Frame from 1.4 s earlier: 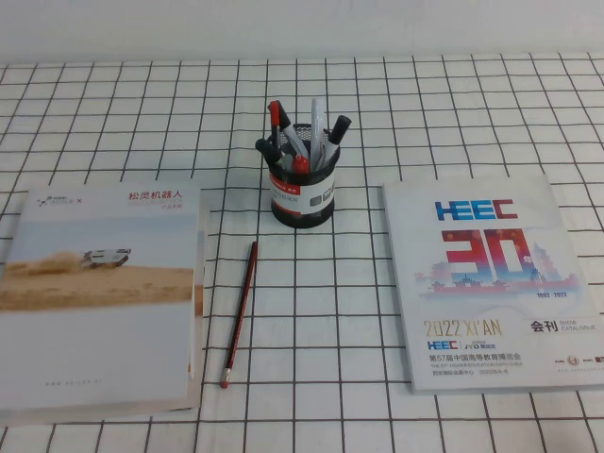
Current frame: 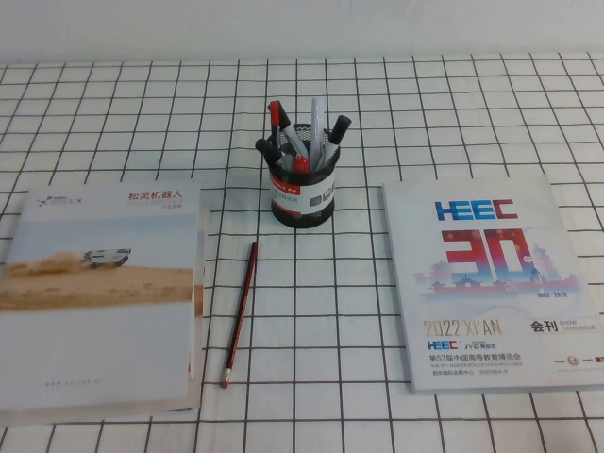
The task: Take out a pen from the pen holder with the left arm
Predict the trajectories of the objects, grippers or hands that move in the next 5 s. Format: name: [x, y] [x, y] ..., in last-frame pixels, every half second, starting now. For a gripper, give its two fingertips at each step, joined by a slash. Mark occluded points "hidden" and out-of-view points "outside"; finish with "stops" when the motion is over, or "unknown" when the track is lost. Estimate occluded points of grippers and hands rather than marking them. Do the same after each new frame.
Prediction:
black robot gripper: outside outside outside outside outside [151, 195]/[159, 198] [193, 193]/[200, 196] [244, 191]/[252, 193] [296, 188]/[304, 191] [268, 172]/[305, 183] [287, 161]/[335, 176]

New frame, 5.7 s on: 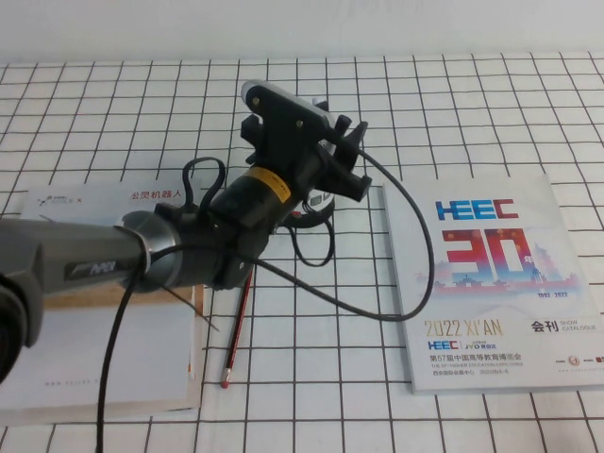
black robot gripper: [311, 108]/[364, 124] [321, 89]/[374, 104] [318, 91]/[371, 107] [307, 102]/[359, 118] [308, 115]/[359, 131] [312, 115]/[363, 131] [315, 115]/[366, 130] [317, 113]/[367, 127] [319, 109]/[366, 123] [332, 112]/[358, 119] [332, 105]/[353, 112]

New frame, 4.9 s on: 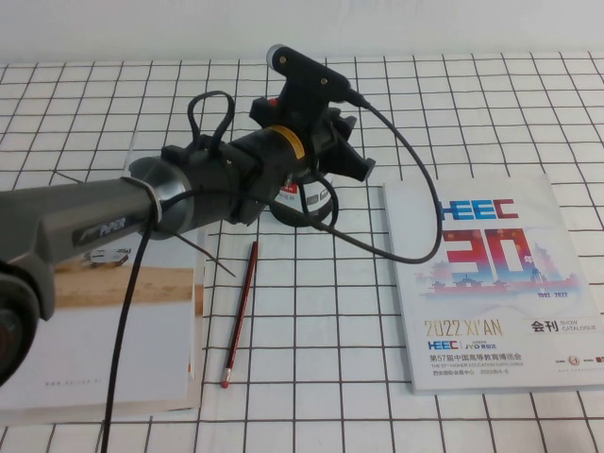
white marker with black cap: hidden [310, 126] [295, 92] [271, 146] [252, 258] [257, 298] [271, 320] [289, 329] [308, 339] [320, 344] [324, 345]
black robot gripper: [332, 114]/[353, 121] [329, 69]/[351, 75] [315, 16]/[338, 21] [290, 68]/[313, 72] [267, 189]/[288, 195] [270, 236]/[290, 242] [266, 247]/[286, 253] [257, 234]/[279, 239] [249, 221]/[271, 226] [196, 238]/[208, 243] [159, 268]/[166, 273]

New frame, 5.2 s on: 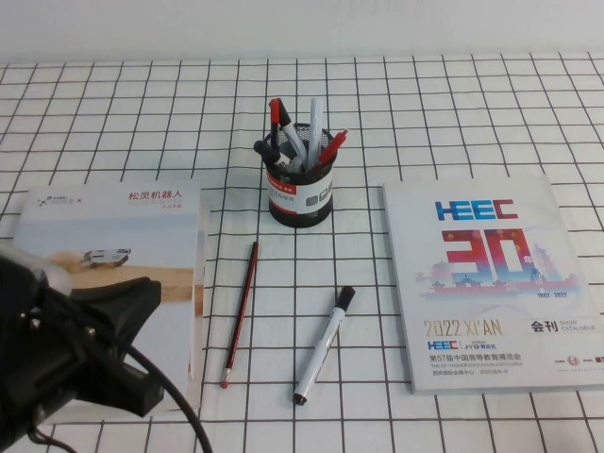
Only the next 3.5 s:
black robot gripper: [151, 281]/[159, 287] [95, 284]/[105, 290] outside outside outside outside outside outside

